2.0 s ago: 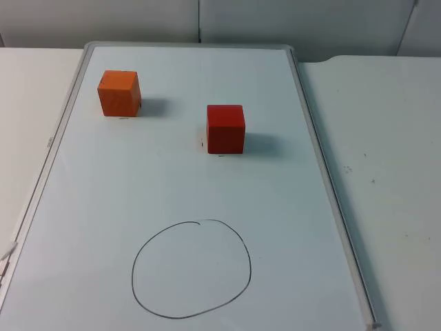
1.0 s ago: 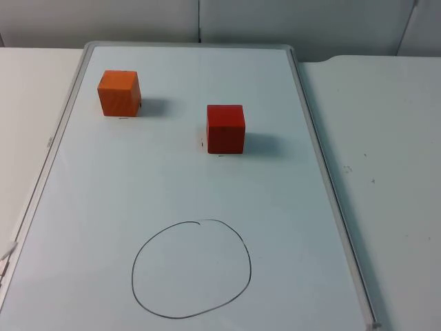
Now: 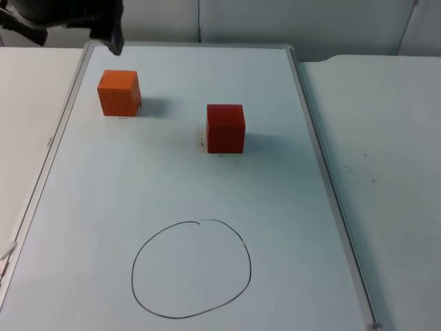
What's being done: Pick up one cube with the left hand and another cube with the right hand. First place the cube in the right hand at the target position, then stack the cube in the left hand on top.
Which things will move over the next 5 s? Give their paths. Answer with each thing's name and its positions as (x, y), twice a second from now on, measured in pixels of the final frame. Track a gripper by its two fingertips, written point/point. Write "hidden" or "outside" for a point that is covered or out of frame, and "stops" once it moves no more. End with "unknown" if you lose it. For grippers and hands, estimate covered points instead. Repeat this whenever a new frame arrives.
robot's left gripper: (61, 44)/(119, 52) (109, 78)/(160, 82) (111, 97)/(160, 101) (124, 90)/(150, 93) outside outside outside outside stops
robot's right gripper: outside outside outside outside outside outside outside outside outside outside (206, 98)/(258, 96)

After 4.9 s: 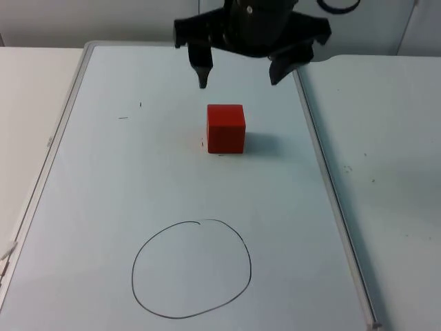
red cube: (225, 129) (228, 128) (232, 128) hidden hidden hidden (378, 179) (291, 222) (219, 244) (206, 251) (205, 257)
robot's right gripper: (207, 87)/(261, 84) (202, 121)/(250, 120) (212, 130)/(243, 129) outside outside outside (401, 193)/(434, 168) (266, 254)/(301, 225) (196, 259)/(230, 233) (180, 277)/(213, 251) (184, 279)/(216, 253)

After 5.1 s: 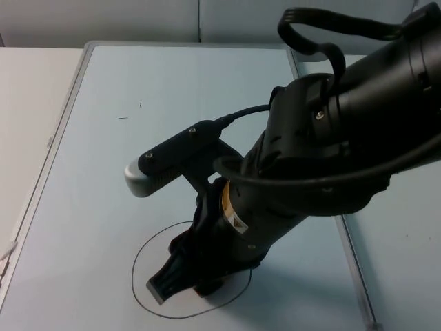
orange cube: hidden hidden hidden hidden hidden hidden hidden hidden (8, 105) (137, 153) (184, 206)
robot's left gripper: outside outside outside outside outside outside outside outside outside (136, 119)/(173, 138) (187, 191)/(220, 212)
robot's right gripper: (184, 279)/(216, 253) (184, 279)/(216, 253) (184, 279)/(216, 253) (184, 279)/(216, 253) (178, 283)/(221, 249) (184, 176)/(238, 146) outside stops

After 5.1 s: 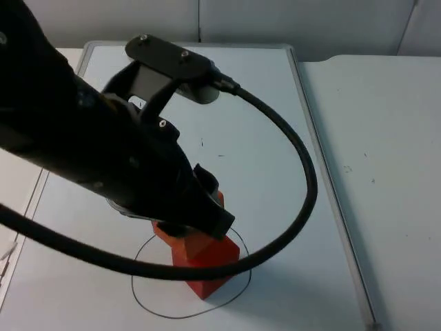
orange cube: (188, 216) (194, 226) (206, 230) (208, 229) (208, 234) stops
robot's left gripper: (186, 198)/(219, 219) (186, 202)/(218, 223) (206, 209)/(239, 232) (206, 214)/(238, 237) (207, 217)/(240, 240) (207, 198)/(248, 228) outside stops

